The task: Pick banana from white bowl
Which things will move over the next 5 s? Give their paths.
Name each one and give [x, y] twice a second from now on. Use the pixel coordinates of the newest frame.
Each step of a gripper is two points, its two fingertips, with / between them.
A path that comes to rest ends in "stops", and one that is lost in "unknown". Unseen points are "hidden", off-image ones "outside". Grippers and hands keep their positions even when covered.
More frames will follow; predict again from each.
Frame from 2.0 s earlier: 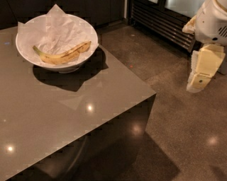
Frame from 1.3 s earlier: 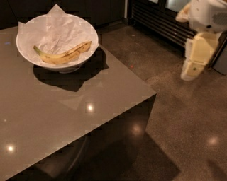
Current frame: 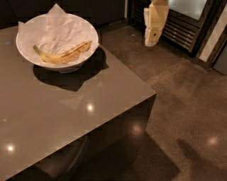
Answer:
robot gripper: [150, 45]/[146, 0] [136, 33]/[131, 0] [127, 28]/[122, 0] [119, 26]/[112, 0] [106, 25]/[97, 0] [94, 26]/[84, 0] [87, 27]/[75, 3] [81, 30]/[69, 10] [77, 37]/[65, 18] [73, 43]/[61, 25] [70, 48]/[58, 30]

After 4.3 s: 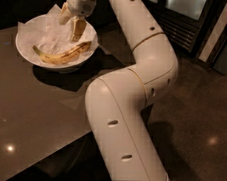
spotted yellow banana: [63, 55] [63, 55] [63, 55] [63, 55] [63, 55] [63, 55] [63, 55] [62, 55] [62, 54] [61, 51] [60, 41]
robot gripper: [73, 41]/[62, 23] [71, 46]/[59, 29] [70, 51]/[59, 34] [71, 55]/[60, 38] [71, 58]/[61, 42] [72, 60]/[61, 45] [71, 62]/[61, 48] [70, 60]/[63, 51] [70, 59]/[63, 51] [69, 56]/[63, 48] [69, 48]/[63, 40]

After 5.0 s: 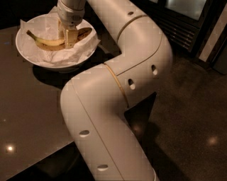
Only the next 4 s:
spotted yellow banana: [60, 41] [62, 42] [61, 37] [60, 35] [61, 40] [61, 45] [63, 59] [67, 68] [70, 76]
robot gripper: [69, 48]/[63, 40] [71, 48]/[65, 40] [71, 46]/[65, 36] [70, 45]/[64, 34] [70, 51]/[64, 40] [70, 56]/[64, 45] [71, 72]/[65, 60] [73, 80]/[68, 68] [76, 89]/[71, 76]

